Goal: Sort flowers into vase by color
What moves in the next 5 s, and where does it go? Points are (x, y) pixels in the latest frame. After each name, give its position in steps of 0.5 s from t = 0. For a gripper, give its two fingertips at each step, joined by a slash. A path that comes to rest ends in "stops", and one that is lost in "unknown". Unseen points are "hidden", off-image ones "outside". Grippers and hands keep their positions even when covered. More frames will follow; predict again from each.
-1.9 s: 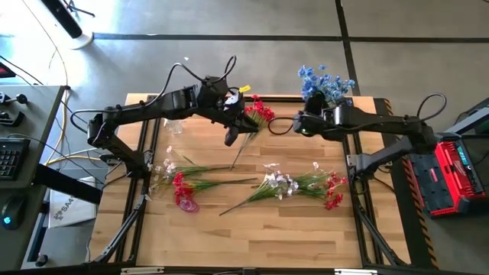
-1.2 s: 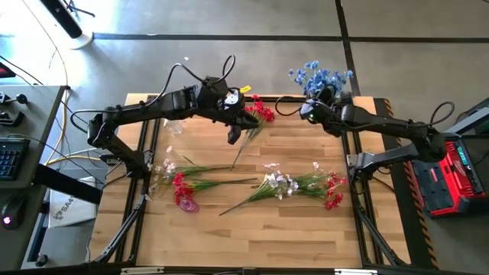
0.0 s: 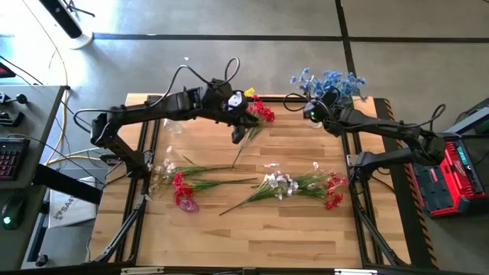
white flower bunch: (267, 189) (267, 189) (267, 189) (267, 189) (267, 189) (267, 189) (267, 189) (267, 192) (265, 160) (270, 132) (280, 129)
robot's left gripper: (258, 121)/(259, 124) (255, 128)/(256, 131) (255, 134)/(256, 138) (255, 149)/(256, 157) (261, 169)/(263, 177) (247, 195)/(250, 203) (244, 197)/(246, 204) (243, 203)/(243, 203) (246, 173)/(246, 173) (252, 153)/(252, 153) (259, 152)/(259, 152)
robot's right gripper: (321, 104)/(324, 104) (313, 109)/(322, 108) (315, 110)/(329, 111) (306, 117)/(317, 115) (299, 137)/(307, 131) (295, 159)/(303, 150) (296, 166)/(304, 159) (296, 178)/(303, 171) (289, 178)/(290, 169) (272, 165)/(274, 156) (270, 143)/(272, 137)

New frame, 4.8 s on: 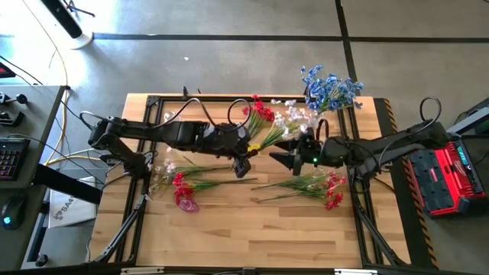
white flower bunch: (280, 130) (279, 129) (280, 128) (279, 127) (271, 115) (244, 99) (194, 86) (157, 82) (151, 89) (161, 101) (167, 104)
robot's left gripper: (257, 152)/(257, 152) (260, 151)/(260, 151) (265, 144)/(267, 151) (270, 144)/(271, 147) (268, 134)/(268, 134) (247, 117)/(247, 117) (196, 97)/(196, 97) (163, 91)/(163, 91) (158, 98)/(159, 98) (164, 109)/(173, 110) (155, 105)/(165, 107)
robot's right gripper: (270, 153)/(273, 144) (270, 137)/(270, 137) (271, 140)/(271, 139) (270, 140)/(270, 140) (273, 131)/(275, 125) (284, 123)/(288, 115) (285, 121)/(290, 113) (284, 117)/(291, 110) (269, 128)/(275, 120) (255, 147)/(259, 138) (244, 162)/(245, 151)

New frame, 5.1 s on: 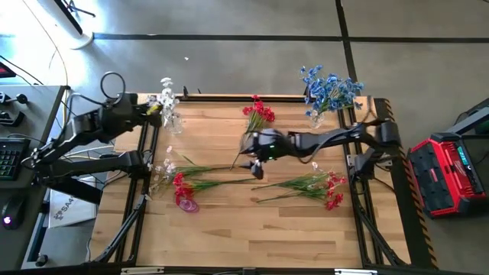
white flower bunch: (181, 170) (181, 170) (181, 170) (178, 164) (173, 153) (168, 148) (161, 125) (155, 100) (156, 90) (156, 80) (148, 72)
red flower bunch: (203, 186) (203, 186) (203, 185) (204, 181) (204, 175) stops
robot's left gripper: (153, 104)/(162, 106) (152, 106)/(159, 109) (155, 112)/(161, 115) (156, 114)/(161, 117) (146, 108)/(150, 110) (147, 109)/(151, 111) (147, 101)/(150, 104) (173, 105)/(173, 110) (194, 87)/(194, 95) (191, 82)/(192, 90) (192, 90)/(192, 91)
robot's right gripper: (239, 165)/(240, 154) (217, 170)/(218, 158) (210, 174)/(210, 166) (213, 166)/(213, 166) (207, 144)/(207, 144) (210, 151)/(210, 151) (207, 129)/(207, 129) (203, 104)/(203, 104) (203, 95)/(203, 95) (204, 100)/(204, 100) (207, 102)/(208, 101)

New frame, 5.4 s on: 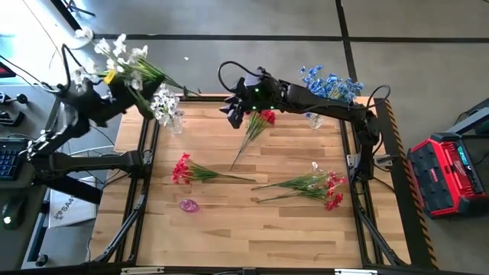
white flower bunch: (130, 68) (122, 71) (138, 85) (148, 91) (157, 96) (160, 99) (161, 101) stops
robot's left gripper: (165, 76)/(165, 76) (136, 70)/(136, 70) (149, 92)/(149, 92) (158, 100)/(158, 100) (160, 105)/(166, 107) (153, 111)/(165, 114) (142, 108)/(154, 110) (129, 95)/(139, 96) (148, 96)/(154, 100) (167, 97)/(171, 102) (180, 106)/(185, 112)
robot's right gripper: (221, 109)/(225, 102) (221, 107)/(226, 100) (222, 107)/(227, 99) (222, 108)/(227, 100) (223, 108)/(228, 100) (226, 113)/(232, 103) (232, 120)/(238, 111) (254, 139)/(258, 130) (265, 162)/(267, 153) (278, 182)/(281, 175) (285, 188)/(287, 182)

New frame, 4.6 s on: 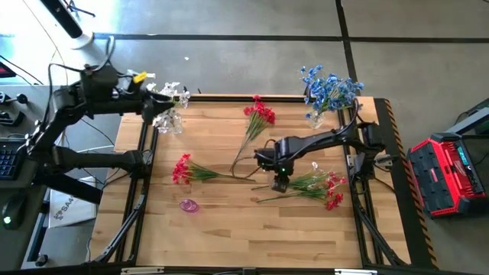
white flower bunch: (301, 181) (301, 186) (288, 189) (272, 162) (259, 139) (247, 120) (239, 109) (237, 99) (233, 83) (235, 85) (233, 98)
red flower bunch: (313, 192) (311, 197) (294, 207) (286, 199) stops
robot's left gripper: (171, 99)/(175, 104) (180, 106)/(184, 113) (171, 106)/(175, 115) (175, 111)/(176, 121) (189, 122)/(190, 131) (210, 133)/(212, 141) (222, 134)/(224, 142) (222, 135)/(223, 136) (210, 105)/(210, 105) (214, 115)/(214, 115) (213, 125)/(213, 126)
robot's right gripper: (281, 183)/(284, 177) (285, 186)/(287, 182) (271, 183)/(272, 183) (261, 157)/(261, 157) (247, 144)/(247, 144) (233, 129)/(233, 129) (226, 127)/(226, 127) (226, 127)/(225, 123) (240, 109)/(248, 101) (217, 113)/(220, 106) (219, 111)/(219, 111)

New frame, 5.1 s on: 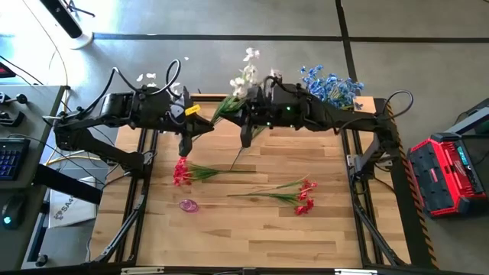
white flower bunch: (161, 103) (161, 103) (161, 103) (161, 103) (161, 103) (161, 104) (160, 105) (159, 108) (157, 112) stops
white flower bunch: (233, 100) (234, 104) (234, 106) (170, 73) (105, 40) (128, 41) (151, 43) (157, 54) (156, 55) (173, 47) (130, 49)
robot's left gripper: (213, 125)/(213, 128) (224, 127)/(226, 137) (229, 127)/(229, 128) (182, 88)/(182, 88) (125, 55)/(125, 55) (143, 49)/(143, 49) (160, 53)/(160, 53) (167, 71)/(167, 71) (170, 71)/(170, 71) (188, 66)/(188, 66) (146, 63)/(146, 63)
robot's right gripper: (221, 114)/(221, 114) (224, 122)/(224, 122) (225, 125)/(225, 125) (247, 104)/(250, 98) (243, 109)/(246, 103) (243, 116)/(246, 109) (247, 127)/(249, 120) (250, 129)/(251, 122) (251, 120)/(252, 113) (254, 117)/(255, 110) (264, 115)/(264, 108)

